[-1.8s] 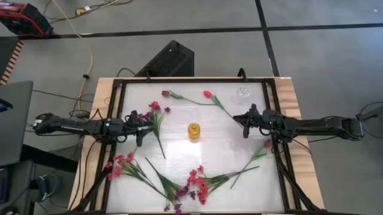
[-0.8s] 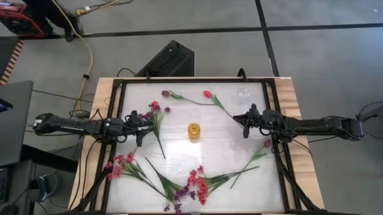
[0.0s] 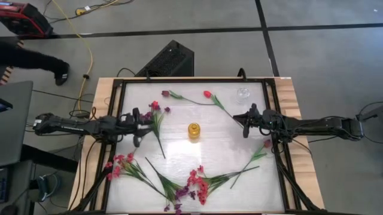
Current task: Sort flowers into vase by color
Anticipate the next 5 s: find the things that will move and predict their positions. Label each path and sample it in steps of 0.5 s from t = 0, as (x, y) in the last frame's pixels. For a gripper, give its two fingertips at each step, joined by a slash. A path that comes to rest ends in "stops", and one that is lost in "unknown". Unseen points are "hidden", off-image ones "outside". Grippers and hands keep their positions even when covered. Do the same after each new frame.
purple flower bunch: (172, 192) (172, 192) (172, 192) (172, 192) (172, 192) (173, 192) (173, 191) (175, 191) (180, 192) (177, 182) (188, 150)
robot's left gripper: (155, 123)/(155, 128) (162, 118)/(164, 123) (165, 118)/(167, 123) (166, 119)/(168, 124) (166, 121)/(167, 126) (163, 120)/(164, 125) (161, 121)/(163, 126) (161, 121)/(163, 126) (161, 121)/(163, 125) (159, 117)/(162, 121) (158, 114)/(161, 118)
robot's right gripper: (233, 117)/(233, 116) (231, 114)/(231, 113) (218, 134)/(217, 132) (207, 168)/(207, 167) (177, 173)/(175, 172) (163, 172)/(161, 172) (162, 178)/(158, 181) (172, 182)/(169, 187) (172, 181)/(172, 182) (173, 162)/(173, 162) (202, 138)/(202, 138)

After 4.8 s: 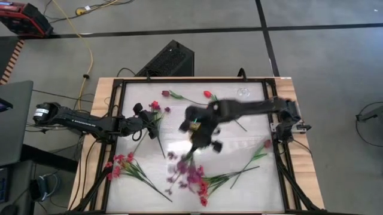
purple flower bunch: (186, 165) (192, 119) (193, 107) (190, 113) (187, 120) (185, 124) stops
purple flower bunch: (154, 122) (154, 122) (154, 122) (154, 122) (154, 122) (154, 122) (154, 122) (155, 123) (158, 118) (171, 98) (181, 79)
red tulip: (149, 124) (149, 124) (149, 124) (149, 124) (149, 124) (149, 124) (149, 124) (149, 123) (152, 120) (156, 116) (156, 116)
robot's left gripper: (158, 113)/(161, 118) (159, 114)/(161, 119) (159, 114)/(161, 119) (158, 114)/(161, 118) (159, 115)/(161, 119) (160, 122)/(163, 125) (152, 132)/(156, 133) (157, 133)/(161, 134) (160, 129)/(163, 129) (170, 112)/(170, 112) (168, 81)/(168, 81)
robot's right gripper: (193, 148)/(193, 148) (200, 116)/(200, 116) (198, 113)/(198, 113) (193, 118)/(193, 117) (195, 123)/(193, 119) (206, 123)/(203, 117) (205, 134)/(202, 128) (208, 137)/(205, 131) (211, 138)/(208, 132) (216, 140)/(213, 135) (205, 129)/(203, 123)

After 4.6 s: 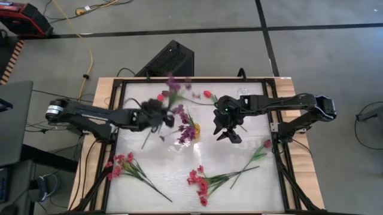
purple flower bunch: (173, 96) (183, 77) (193, 62) (203, 65) (204, 66) (208, 71) (203, 86) (198, 95) (197, 96) (197, 96) (193, 96)
robot's left gripper: (169, 107)/(169, 107) (171, 79)/(171, 79) (190, 78)/(190, 78) (198, 79)/(198, 79) (199, 82)/(199, 82) (199, 84)/(199, 84) (195, 84)/(196, 89) (176, 79)/(179, 84) (162, 96)/(164, 100) (164, 114)/(165, 119) (167, 121)/(168, 126)
robot's right gripper: (217, 140)/(214, 135) (203, 125)/(201, 119) (197, 99)/(196, 92) (197, 95)/(197, 89) (196, 91)/(197, 85) (197, 90)/(197, 89) (201, 91)/(201, 91) (207, 103)/(208, 102) (202, 109)/(206, 106) (198, 112)/(202, 108) (200, 110)/(200, 110)

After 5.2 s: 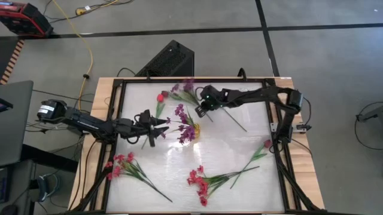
purple flower bunch: (191, 96) (205, 80) (207, 76) (198, 87) (198, 91) (190, 99) (187, 107) (186, 104) (186, 99) (187, 97) (191, 100)
robot's left gripper: (168, 122)/(169, 127) (168, 123)/(169, 129) (167, 121)/(169, 127) (168, 121)/(169, 127) (167, 121)/(169, 127) (167, 121)/(169, 127) (167, 121)/(169, 127) (167, 121)/(169, 127) (165, 113)/(168, 118) (177, 99)/(180, 103) (186, 93)/(189, 99)
robot's right gripper: (199, 106)/(200, 105) (209, 82)/(209, 82) (205, 102)/(205, 102) (197, 106)/(197, 106) (198, 110)/(198, 110) (194, 113)/(194, 113) (192, 120)/(192, 119) (191, 125)/(193, 120) (196, 129)/(200, 121) (212, 131)/(215, 123) (212, 132)/(215, 124)

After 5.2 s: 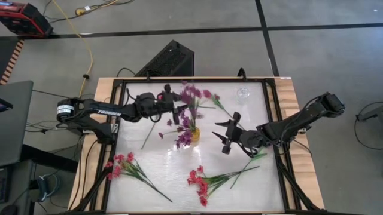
purple flower bunch: (193, 103) (200, 111) (200, 111) (199, 111) (197, 113) stops
dark purple tulip: (254, 159) (254, 159) (254, 159) (254, 159) (254, 159) (254, 159) (254, 159) (254, 159) (252, 158) (241, 145) (227, 123)
robot's left gripper: (189, 97)/(191, 103) (182, 100)/(184, 107) (169, 113)/(171, 119) (168, 126)/(169, 132) (168, 126)/(169, 133) (168, 126)/(169, 132) (168, 127)/(170, 133) stops
robot's right gripper: (212, 132)/(215, 124) (218, 136)/(220, 128) (212, 123)/(214, 118) (203, 103)/(204, 102) (200, 116)/(200, 115) (225, 134)/(226, 132) (241, 152)/(244, 150) (244, 163)/(253, 163) (242, 166)/(249, 166) (240, 159)/(240, 159) (225, 133)/(225, 133)

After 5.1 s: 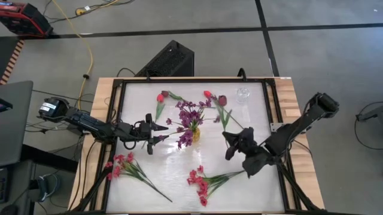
purple flower bunch: (186, 130) (186, 130) (186, 130) (186, 130) (186, 130) (186, 131) (185, 130) (184, 127) (184, 127) (186, 129) (194, 127)
purple flower bunch: (196, 113) (196, 113) (196, 113) (196, 114) (195, 114) (194, 113) (196, 113) (198, 113) (200, 114) (200, 116) (209, 113)
dark purple tulip: (224, 118) (217, 126) (210, 133) (204, 136) (200, 133) (194, 133) (190, 130) (191, 129) (195, 129) (206, 131) (215, 131)
yellow glass vase: (194, 134) (194, 134) (194, 134) (194, 134) (194, 134) (194, 134) (194, 135) (195, 135) (196, 135) (197, 136) (204, 134)
robot's right gripper: (223, 132)/(223, 132) (212, 137)/(213, 137) (205, 134)/(205, 134) (198, 136)/(198, 135) (194, 132)/(194, 132) (192, 132)/(192, 131) (190, 132)/(190, 131) (190, 132)/(190, 130) (197, 132)/(197, 129) (205, 137)/(205, 128) (223, 139)/(223, 130)

